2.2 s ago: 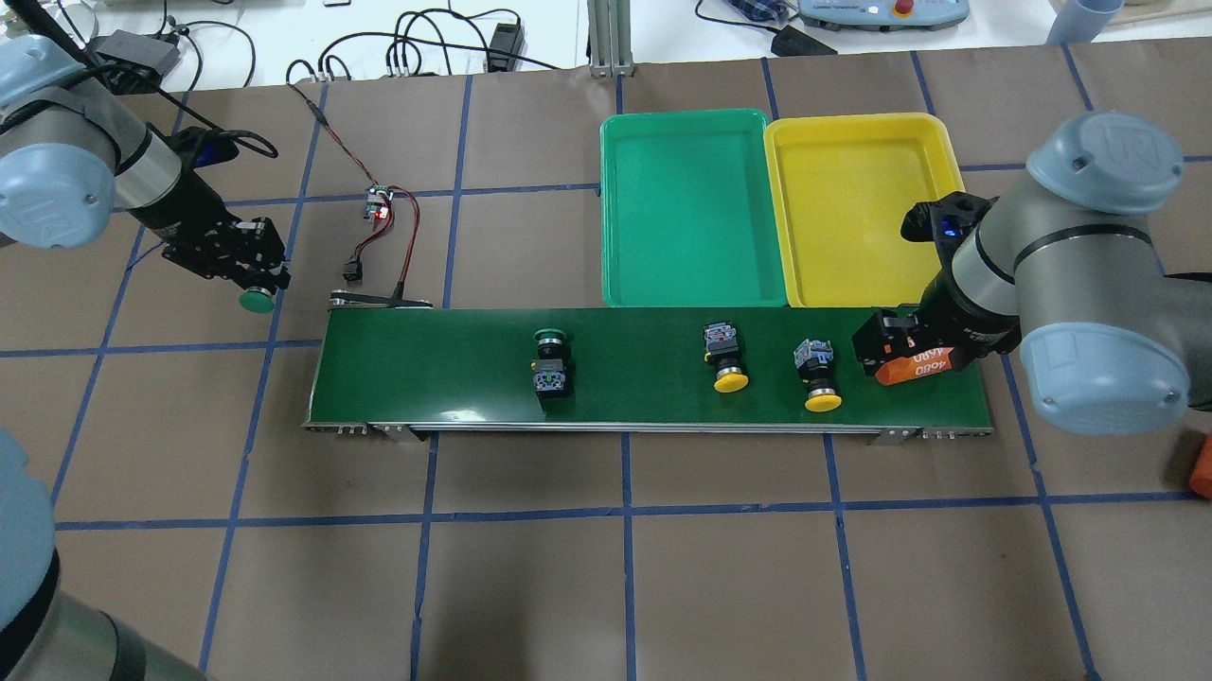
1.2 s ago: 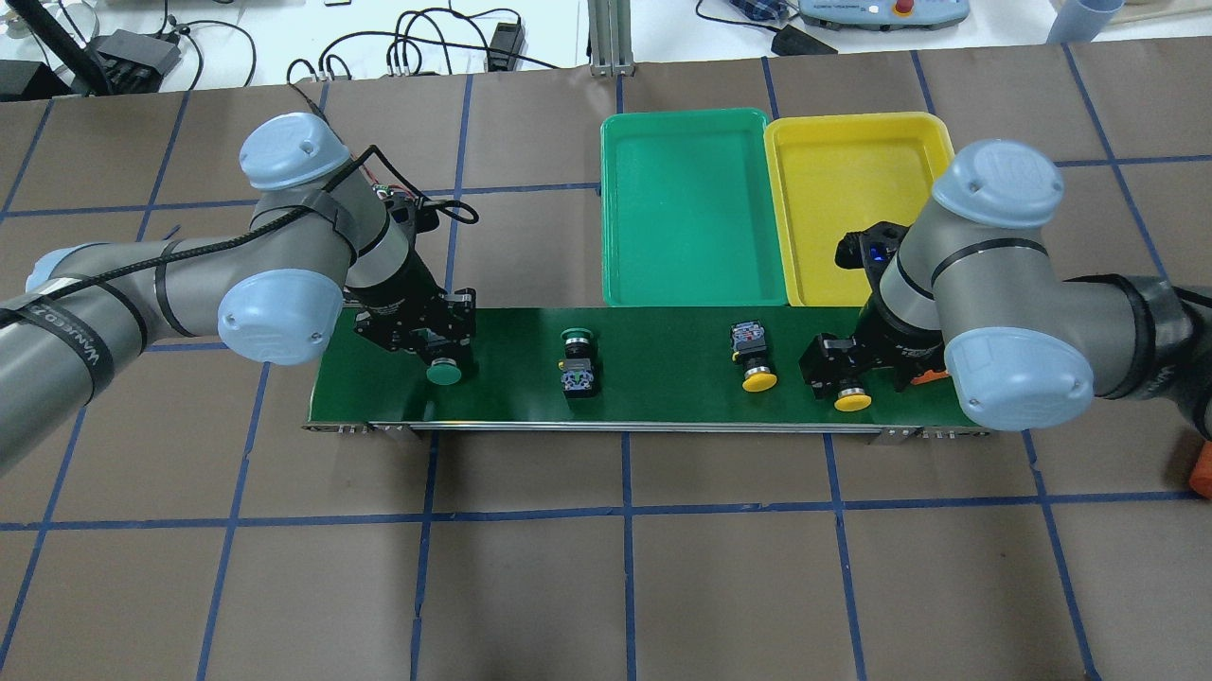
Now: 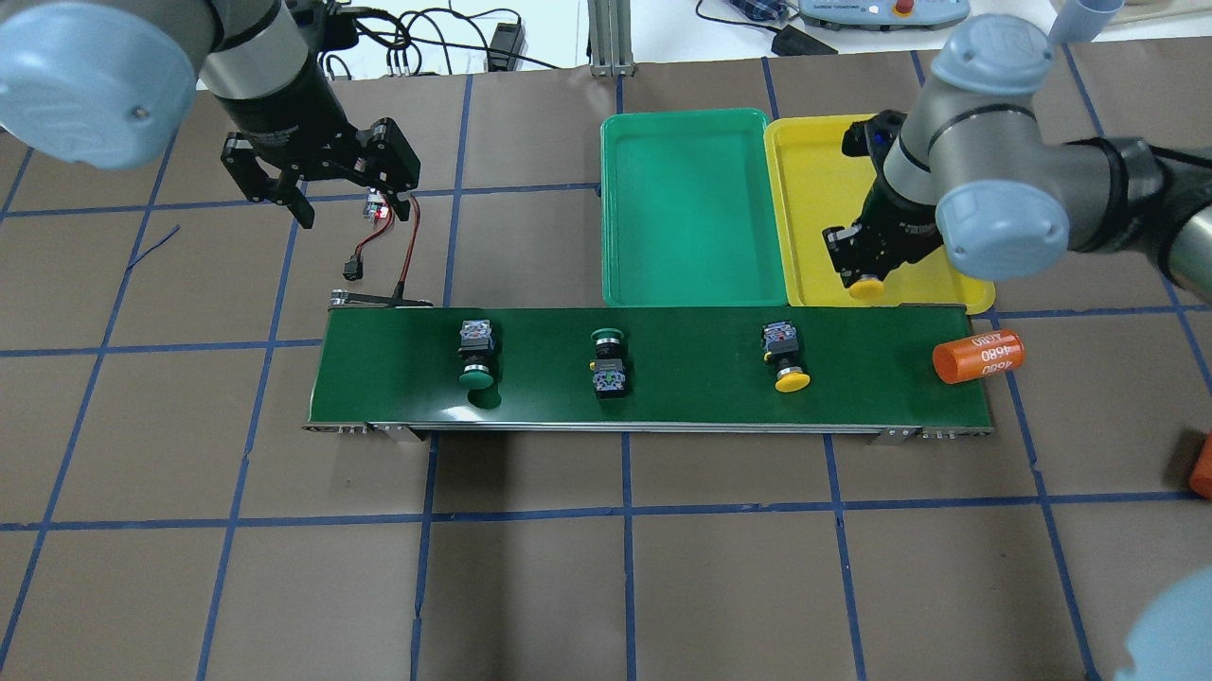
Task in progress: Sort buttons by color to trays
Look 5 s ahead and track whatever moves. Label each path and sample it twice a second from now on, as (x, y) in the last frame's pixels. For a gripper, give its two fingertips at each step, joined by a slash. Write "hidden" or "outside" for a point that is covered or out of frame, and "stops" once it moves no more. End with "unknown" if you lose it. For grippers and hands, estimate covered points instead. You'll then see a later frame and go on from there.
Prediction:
green push button: (477, 354) (493, 354) (504, 354) (518, 354) (534, 354) (548, 354) (559, 354) (576, 354) (592, 354) (605, 354) (619, 354)
green push button with yellow tab: (608, 363) (625, 363) (638, 363) (652, 363) (667, 363) (683, 363) (693, 363) (710, 363) (726, 363) (736, 366) (744, 369)
yellow push button: (786, 356) (803, 356) (815, 356) (828, 356) (843, 356) (847, 298) (848, 229) (838, 264) (837, 267) hidden hidden
orange cylinder: (977, 356) (1033, 340) (1040, 340) (1045, 344) (1052, 351) stops
robot's left gripper: (305, 218)/(395, 210) (295, 205)/(390, 192) (278, 243)/(377, 231) (274, 230)/(371, 217) (274, 227)/(371, 213) (274, 224)/(371, 210) stops
robot's right gripper: (850, 261)/(875, 258) (834, 235)/(891, 228) (829, 269)/(899, 262) (802, 337)/(869, 330) (820, 354)/(852, 350) (824, 290)/(854, 285) (827, 223)/(859, 217) (811, 234)/(877, 224) (796, 279)/(867, 268) (756, 334)/(828, 324) (735, 376)/(807, 365)

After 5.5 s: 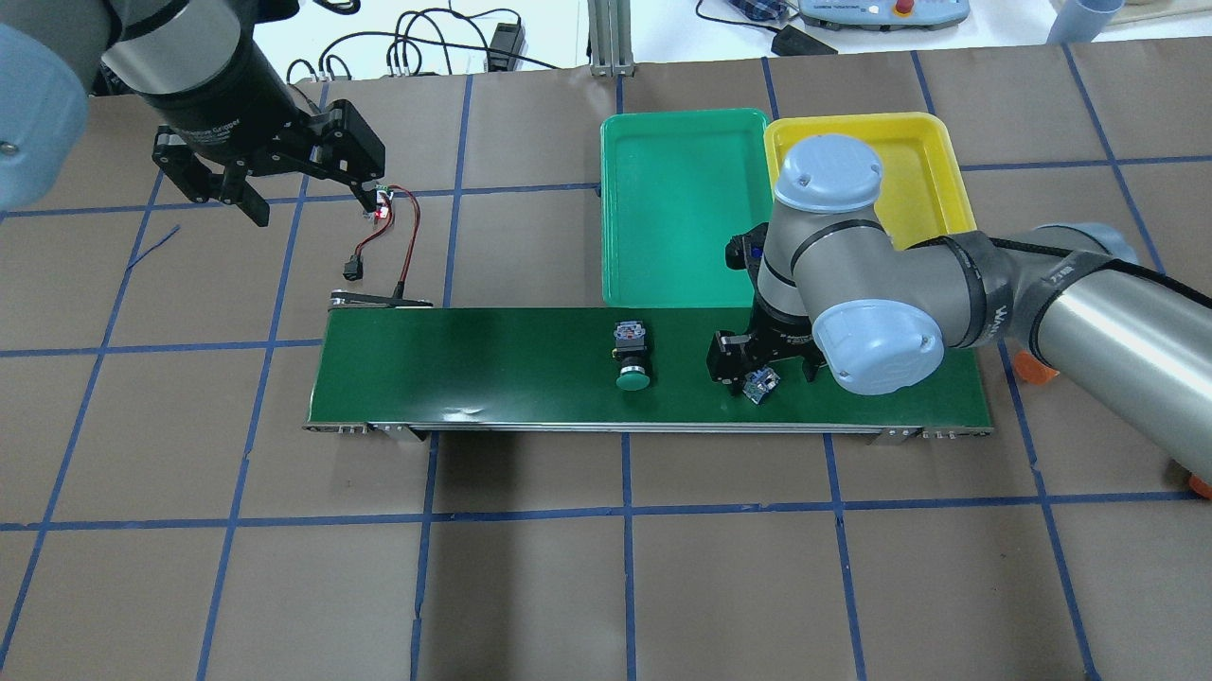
green push button: (631, 354) (644, 355) (658, 356) (670, 356) (684, 356) (698, 356) (712, 356) (726, 351) (739, 310) (752, 251) (748, 233)
green push button with yellow tab: (752, 373) (766, 369) (769, 322) (754, 225) (725, 243) (699, 259) stops
robot's right gripper: (735, 387)/(805, 375) (742, 380)/(792, 372) (758, 332)/(782, 327) (744, 237)/(768, 232) (732, 235)/(782, 225) (722, 301)/(794, 291) (688, 351)/(759, 341) (704, 354)/(741, 348) (740, 285)/(773, 282) (757, 203)/(790, 199) (745, 192)/(814, 185)

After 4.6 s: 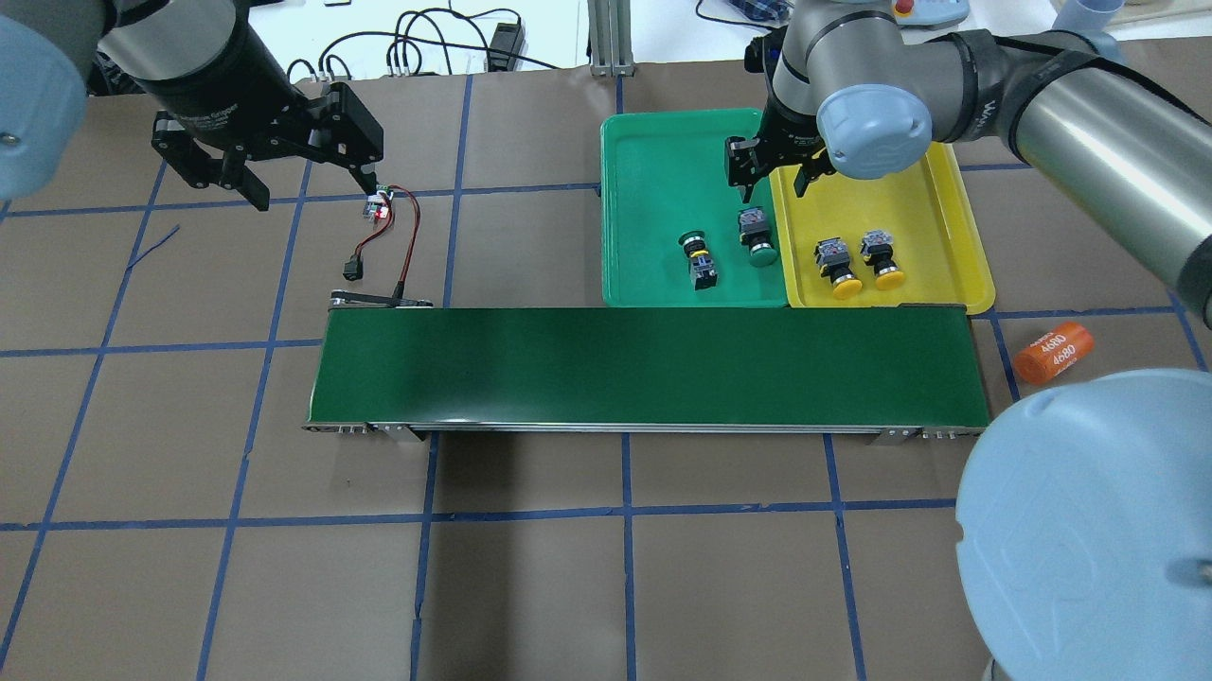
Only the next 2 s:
robot's right gripper: (753, 197)/(793, 193) (750, 188)/(822, 181) (785, 192)/(876, 183) (794, 220)/(890, 211) (794, 223)/(890, 214)

